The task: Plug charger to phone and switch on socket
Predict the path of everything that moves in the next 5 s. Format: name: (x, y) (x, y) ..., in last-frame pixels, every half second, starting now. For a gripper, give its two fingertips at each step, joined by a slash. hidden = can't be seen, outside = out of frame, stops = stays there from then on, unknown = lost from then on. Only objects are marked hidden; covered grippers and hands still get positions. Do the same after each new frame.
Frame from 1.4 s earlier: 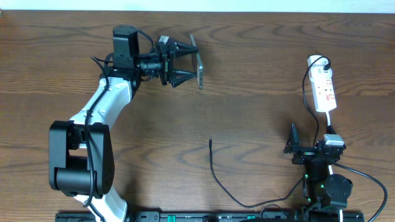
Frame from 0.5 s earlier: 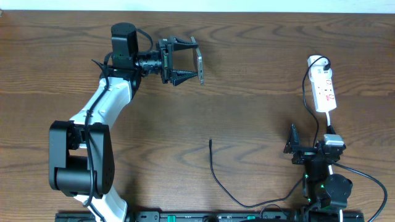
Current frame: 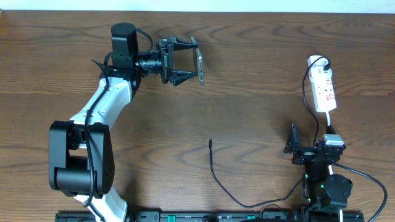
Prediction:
Galaxy smartphone: (198, 60) (198, 60) (198, 60) (198, 60) (196, 58) (195, 58) (194, 58) (191, 65) (194, 72) (198, 79) (204, 84)
robot's left gripper: (197, 71)/(198, 47) (197, 71)/(198, 47) (197, 71)/(198, 47) (197, 70)/(198, 47) (196, 66)/(198, 47) (193, 66)/(197, 49) (192, 65)/(196, 47) (182, 74)/(188, 54) (181, 83)/(188, 64) (192, 88)/(200, 68) (199, 91)/(206, 70)
robot's right gripper: (293, 125)/(326, 127) (293, 125)/(326, 127) (293, 125)/(326, 127) (293, 125)/(326, 127) (293, 125)/(326, 127) (293, 125)/(326, 127) (287, 110)/(315, 109) (244, 78)/(257, 74) (207, 84)/(220, 77) (195, 87)/(215, 85) (198, 87)/(218, 87)

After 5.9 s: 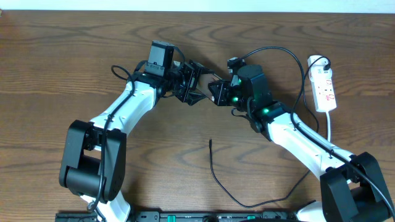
Galaxy smartphone: (208, 86) (228, 76) (238, 66) (226, 55) (210, 59) (200, 59) (200, 58) (198, 57) (194, 55) (154, 58) (117, 64)
robot's left gripper: (207, 94)/(214, 73) (206, 94)/(215, 69) (206, 80)/(211, 56) (190, 65)/(196, 41) (185, 59)/(191, 35) (192, 55)/(198, 33) (195, 51)/(198, 37) (196, 43)/(196, 42) (187, 40)/(187, 39) (119, 37)/(119, 36) (117, 43)/(116, 43)
robot's right gripper: (210, 86)/(211, 86) (213, 85)/(213, 85) (255, 68)/(256, 68) (232, 54)/(232, 55) (216, 60)/(216, 60) (202, 60)/(202, 61) (202, 60)/(202, 60) (201, 60)/(201, 60) (194, 51)/(192, 78) (188, 59)/(198, 74) (194, 106)/(222, 112)

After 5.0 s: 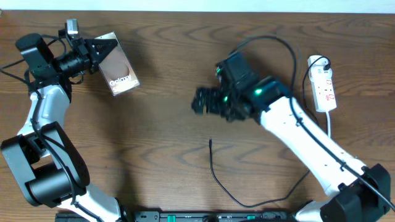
Galaxy smartphone: (117, 64) (117, 65) (117, 65) (118, 66) (118, 66) (118, 66) (118, 66) (122, 65) (131, 61) (137, 48) (137, 47)
black charger cable: (302, 178) (302, 178) (302, 178) (302, 178) (302, 177) (294, 177) (274, 174) (262, 169) (259, 167) (252, 161) (248, 156)
robot's left gripper: (117, 43)/(116, 43) (117, 44)/(117, 43) (117, 44)/(117, 43) (117, 45)/(117, 44) (118, 45)/(118, 45) (118, 45)/(118, 45) (118, 45)/(118, 45) (118, 45)/(118, 45) (132, 41)/(133, 41) (136, 26)/(137, 25) (136, 25)/(136, 25)
robot's right gripper: (194, 106)/(222, 112) (182, 139)/(207, 137) (198, 148)/(216, 149) (200, 149)/(216, 151) (203, 150)/(213, 151) (207, 148)/(207, 148) (166, 131)/(166, 131) (166, 110)/(166, 110) (161, 112)/(161, 112) (158, 98)/(158, 98) (158, 91)/(158, 91)

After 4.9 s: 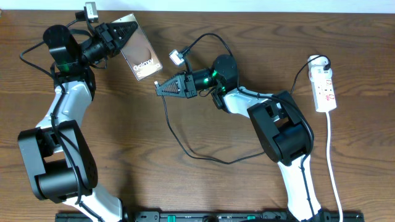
robot's right gripper: (158, 92)/(158, 92) (156, 86)/(156, 86) (156, 86)/(156, 86) (156, 87)/(156, 87) (158, 85)/(158, 85) stops

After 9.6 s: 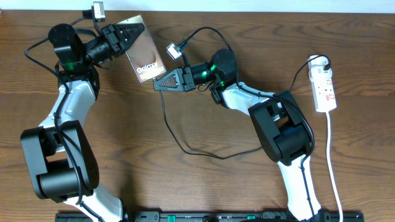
Galaxy smartphone: (141, 49) (144, 52) (139, 54) (132, 59) (131, 61) (132, 62) (133, 63) (140, 82) (148, 101) (151, 108) (152, 108)
black charger cable: (246, 153) (246, 152) (246, 152) (237, 151) (235, 151) (235, 151) (236, 152) (243, 158) (250, 164) stops
robot's left gripper: (144, 28)/(144, 27) (147, 31)/(148, 30) (147, 33)/(147, 32) (137, 39)/(137, 39) (138, 41)/(138, 41) (138, 42)/(138, 41) (137, 40)/(137, 40) (141, 69)/(141, 68) (153, 87)/(154, 86) (156, 94)/(156, 93) (155, 95)/(160, 91)
robot's right gripper: (156, 86)/(156, 86) (156, 80)/(156, 79) (157, 79)/(156, 78) (173, 69)/(171, 69) (174, 72)/(172, 70) (171, 68)/(174, 74) (177, 73)/(192, 81) (203, 61)/(229, 64) (206, 62)/(232, 65) stops

